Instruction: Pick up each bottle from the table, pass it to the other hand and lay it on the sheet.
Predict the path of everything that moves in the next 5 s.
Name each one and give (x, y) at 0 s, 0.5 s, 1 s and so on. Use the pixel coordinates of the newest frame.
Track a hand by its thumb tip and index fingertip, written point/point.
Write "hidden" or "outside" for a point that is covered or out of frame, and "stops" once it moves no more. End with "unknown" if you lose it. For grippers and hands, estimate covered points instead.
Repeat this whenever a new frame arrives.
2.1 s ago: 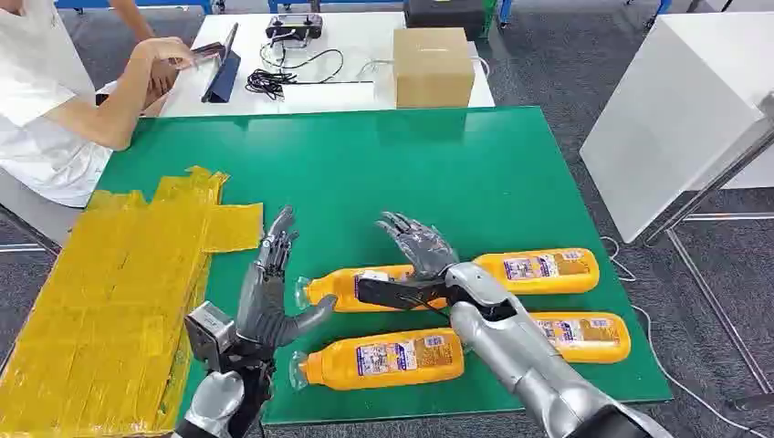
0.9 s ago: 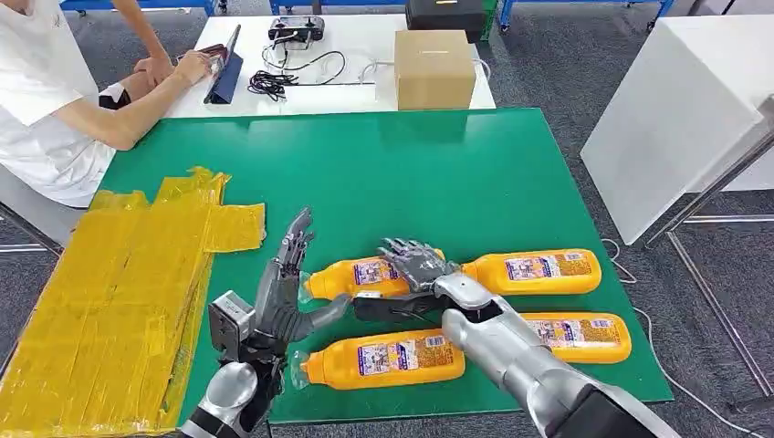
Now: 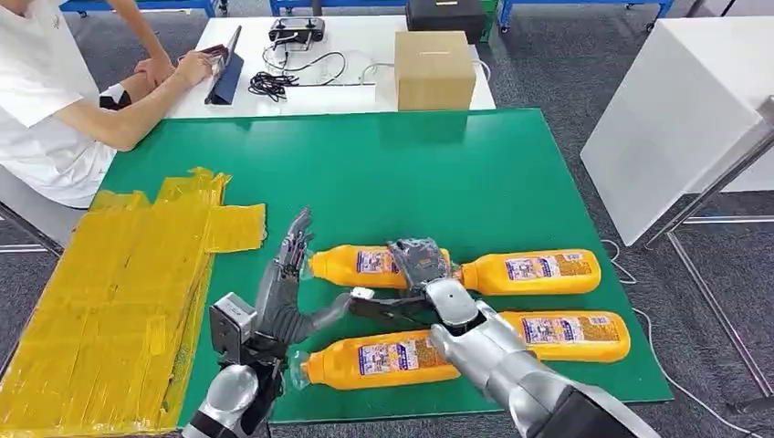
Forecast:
orange detergent bottle: (377, 266) (393, 214) (401, 219) (339, 247) (293, 269) (277, 273) (252, 260) (223, 236) (197, 215) (201, 226) (197, 243)
left robot hand: (350, 296)/(308, 208) (336, 299)/(289, 213) (335, 295)/(289, 209) (339, 291)/(296, 199) (338, 292)/(298, 194) (325, 293)/(290, 219) (286, 286)/(262, 220) (233, 273)/(224, 193) (201, 252)/(190, 174) (212, 249)/(220, 198) (212, 256)/(217, 213)
right robot hand: (393, 290)/(389, 243) (400, 255)/(423, 203) (396, 263)/(428, 212) (354, 296)/(366, 232) (333, 316)/(318, 240) (318, 319)/(304, 241) (314, 313)/(316, 231) (320, 301)/(345, 212) (325, 293)/(365, 196) (331, 295)/(371, 196) (336, 296)/(375, 196)

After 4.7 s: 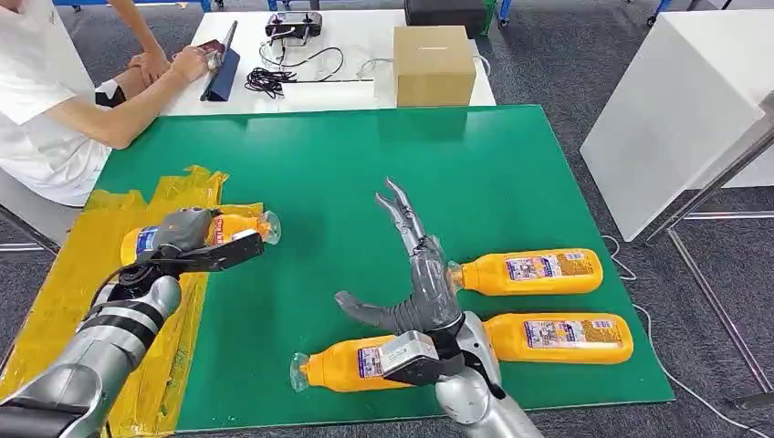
orange detergent bottle: (197, 238) (197, 246) (196, 254) (201, 256) (206, 259) (213, 202) (222, 131) (223, 101) (224, 96) (224, 91) (222, 87)
orange detergent bottle: (381, 361) (381, 361) (381, 361) (381, 361) (381, 361) (379, 350) (377, 338) (375, 319) (374, 306) (386, 266) (409, 226)
left robot hand: (208, 253)/(215, 213) (215, 259)/(218, 214) (223, 265)/(220, 214) (224, 278)/(210, 220) (225, 290)/(200, 225) (233, 301)/(208, 226) (244, 311)/(219, 225) (259, 317)/(235, 219) (268, 320)/(245, 214) (282, 322)/(265, 217) (290, 309)/(276, 214)
right robot hand: (336, 295)/(376, 195) (336, 296)/(374, 197) (335, 298)/(373, 198) (345, 342)/(356, 250) (355, 386)/(340, 302) (369, 382)/(353, 306) (383, 367)/(374, 298) (391, 348)/(381, 290) (393, 337)/(382, 285) (397, 306)/(406, 254) (406, 271)/(441, 221)
human hand on the right: (198, 54)/(212, 56) (193, 55)/(203, 63) (187, 56)/(195, 70) (179, 135)/(175, 158) (171, 215)/(156, 245) (187, 194)/(188, 221) (209, 147)/(234, 169) (216, 127)/(249, 145) (192, 107)/(208, 118) (186, 72)/(194, 77) (193, 53)/(204, 58)
human hand on the left: (132, 60)/(149, 82) (135, 63)/(151, 82) (139, 65)/(152, 82) (137, 66)/(152, 87) (136, 68)/(152, 92) (135, 69)/(154, 94) (134, 70)/(155, 95) (136, 75)/(157, 99) (138, 77)/(157, 99) (138, 75)/(155, 93) (139, 73)/(154, 90)

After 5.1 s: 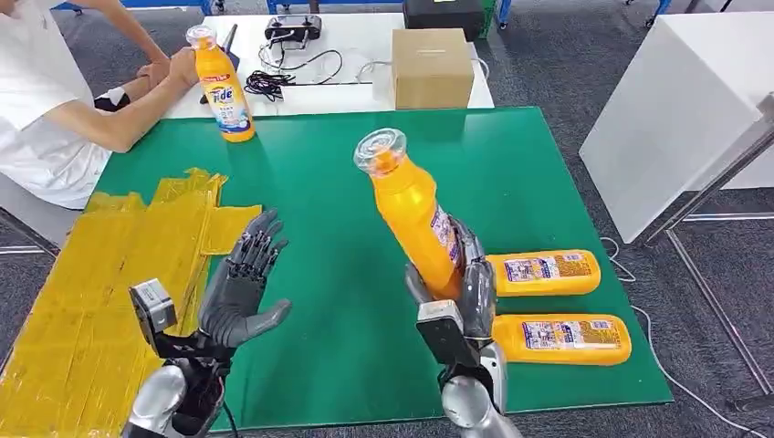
orange detergent bottle: (415, 223) (370, 234) (325, 246) (310, 281) (307, 288) (312, 287) (314, 284) (312, 276) stops
left robot hand: (289, 302)/(273, 212) (297, 295)/(277, 212) (306, 288)/(281, 213) (302, 290)/(296, 197) (298, 290)/(294, 192) (313, 290)/(300, 191) (325, 296)/(309, 200) (333, 312)/(322, 226) (333, 314)/(321, 233) (330, 313)/(316, 234) (336, 312)/(314, 232)
right robot hand: (409, 267)/(447, 218) (374, 281)/(401, 226) (339, 294)/(354, 233) (311, 319)/(330, 263) (308, 332)/(328, 273) (309, 335)/(334, 276) (314, 334)/(337, 272) (325, 327)/(335, 257) (327, 325)/(335, 254) stops

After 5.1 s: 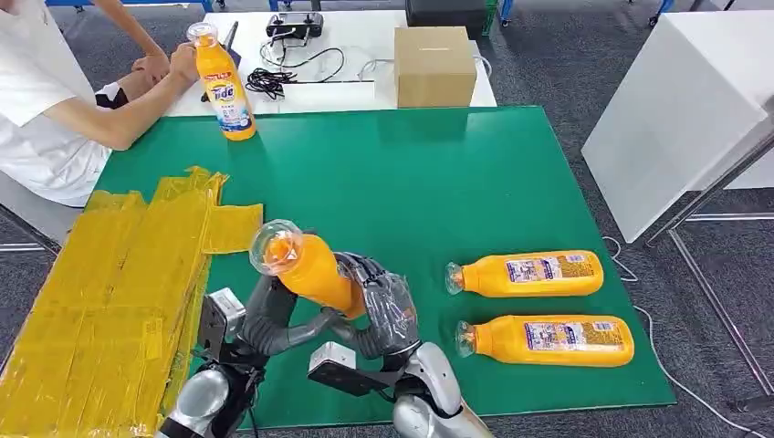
orange detergent bottle: (314, 272) (318, 273) (303, 283) (293, 288) (289, 289) (273, 283) (249, 272) (220, 257) (199, 246) stops
left robot hand: (337, 312)/(313, 231) (337, 313)/(318, 235) (325, 314)/(305, 232) (321, 312)/(296, 230) (318, 310)/(290, 229) (303, 300)/(271, 228) (281, 284)/(243, 227) (251, 274)/(233, 221) (229, 275)/(246, 221) (230, 276)/(243, 230) (225, 270)/(229, 224)
right robot hand: (331, 323)/(335, 254) (335, 323)/(340, 255) (322, 330)/(324, 265) (313, 334)/(312, 270) (309, 335)/(309, 271) (306, 341)/(311, 271) (305, 350)/(317, 270) (323, 340)/(353, 253) (363, 310)/(415, 224) (379, 301)/(436, 217) (382, 297)/(437, 214)

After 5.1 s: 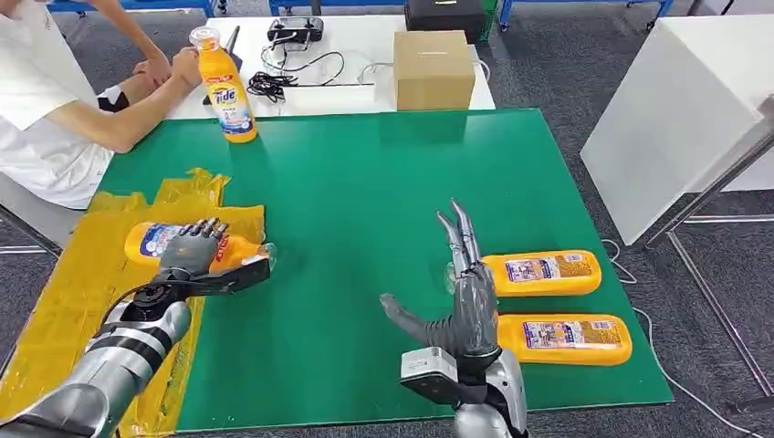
orange detergent bottle: (197, 248) (196, 249) (195, 249) (195, 249) (195, 249) (195, 249) (196, 250) (199, 250) (200, 253) (193, 234) (170, 138)
orange detergent bottle: (526, 273) (526, 273) (526, 273) (526, 273) (526, 273) (526, 273) (526, 270) (527, 263) (511, 250) (487, 230) (466, 206)
left robot hand: (224, 269)/(226, 223) (239, 278)/(229, 221) (272, 294)/(235, 209) (252, 286)/(185, 198) (240, 276)/(165, 195) (248, 274)/(176, 195) (261, 270)/(193, 195) (271, 266)/(209, 192) (281, 270)/(221, 197) (295, 283)/(242, 206) (323, 295)/(287, 208)
right robot hand: (382, 296)/(438, 213) (389, 296)/(441, 216) (424, 298)/(459, 224) (476, 306)/(480, 234) (511, 307)/(519, 241) (525, 301)/(534, 241) (536, 295)/(543, 238) (543, 286)/(549, 238) (527, 277)/(538, 232) (497, 262)/(517, 220) (453, 249)/(491, 210)
human hand on the right: (193, 53)/(206, 58) (193, 53)/(205, 58) (190, 51)/(202, 56) (193, 51)/(203, 56) (193, 51)/(204, 56) (193, 51)/(204, 56) (195, 53)/(206, 58) (198, 56)/(209, 61) (183, 128)/(182, 145) (167, 207)/(159, 236) (154, 124)/(172, 164)

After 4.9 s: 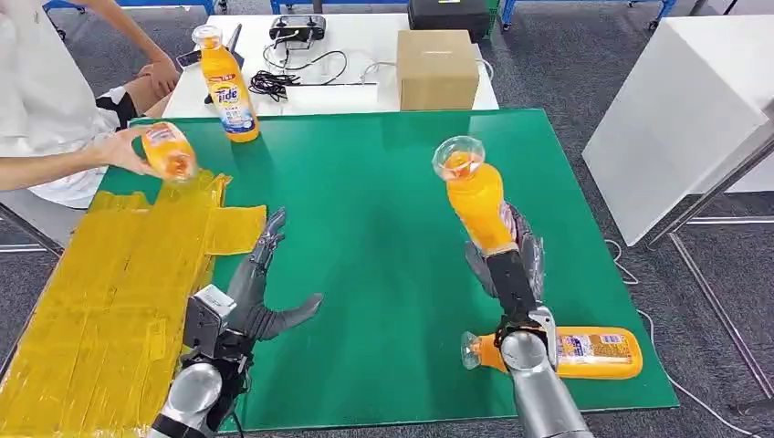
orange detergent bottle: (168, 151) (175, 87) stops
orange detergent bottle: (480, 205) (411, 214) (351, 230) (291, 247) (273, 249) (267, 247) (239, 239) (210, 231) (181, 223) (177, 232) (173, 241)
left robot hand: (322, 296)/(284, 208) (330, 292)/(299, 206) (329, 292)/(302, 203) (328, 292)/(305, 201) (314, 283)/(298, 198) (308, 278)/(291, 196) (283, 262)/(262, 196) (258, 246)/(232, 195) (233, 230)/(202, 195) (212, 244)/(201, 207) (190, 258)/(200, 219)
right robot hand: (468, 246)/(505, 203) (391, 263)/(433, 235) (357, 276)/(380, 237) (324, 290)/(327, 240) (313, 288)/(313, 238) (307, 286)/(308, 238) (314, 296)/(323, 236) (321, 307)/(337, 234) (328, 317)/(352, 232) (360, 311)/(391, 226) (392, 306)/(431, 220)
human hand on the right: (150, 127)/(163, 174) (171, 114)/(206, 125) (180, 83)/(204, 90) (190, 53)/(203, 56) stops

